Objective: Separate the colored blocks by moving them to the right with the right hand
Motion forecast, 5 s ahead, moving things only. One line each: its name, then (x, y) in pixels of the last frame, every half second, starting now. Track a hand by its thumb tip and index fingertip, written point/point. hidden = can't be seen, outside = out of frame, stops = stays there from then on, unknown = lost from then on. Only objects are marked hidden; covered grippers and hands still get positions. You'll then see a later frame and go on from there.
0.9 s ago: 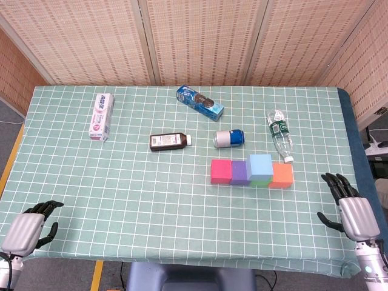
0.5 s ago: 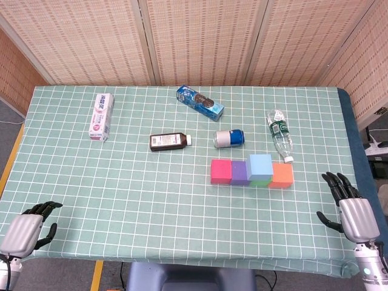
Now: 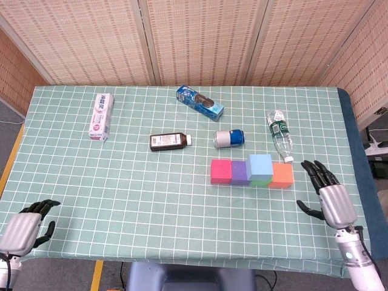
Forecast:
light blue block: (259, 167) (259, 167) (261, 167) (272, 191) (282, 219) (283, 220) (278, 215) (273, 222) stops
orange block: (281, 175) (281, 175) (281, 177) (282, 178) (283, 178) (283, 178) (283, 178) (283, 178) (282, 178) (282, 179) (291, 192)
right hand: (297, 201)/(301, 163) (264, 185)/(262, 149) (252, 176)/(251, 152) (264, 198)/(263, 181) (275, 229)/(267, 203) (277, 231)/(268, 194) (278, 225)/(271, 185) (284, 218)/(278, 177) (291, 193)/(293, 154) (282, 191)/(282, 155) (290, 204)/(289, 173)

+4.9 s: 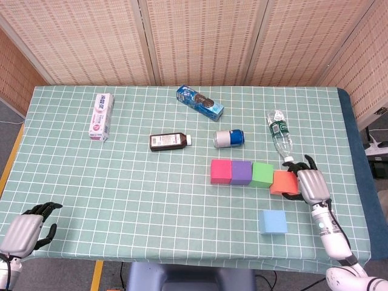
light blue block: (273, 222) (279, 228) stops
orange block: (284, 182) (312, 218) (320, 226) (326, 232) (327, 231) (330, 230) stops
green block: (261, 175) (261, 175) (261, 175) (261, 175) (261, 175) (261, 175) (271, 176) (296, 187) (310, 196) stops
right hand: (283, 194)/(283, 164) (310, 230)/(306, 196) (317, 235)/(311, 196) (318, 234)/(311, 190) (288, 208)/(287, 168) (263, 191)/(262, 156) (271, 187)/(271, 162) (295, 197)/(295, 171) (301, 205)/(300, 170) (274, 198)/(272, 160) (251, 188)/(249, 159)

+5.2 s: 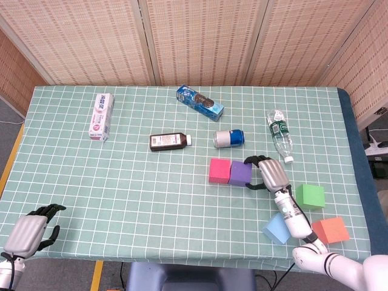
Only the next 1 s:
purple block: (240, 173) (252, 174) (268, 190)
right hand: (246, 185)/(244, 162) (258, 186)/(257, 164) (275, 200)/(272, 178)

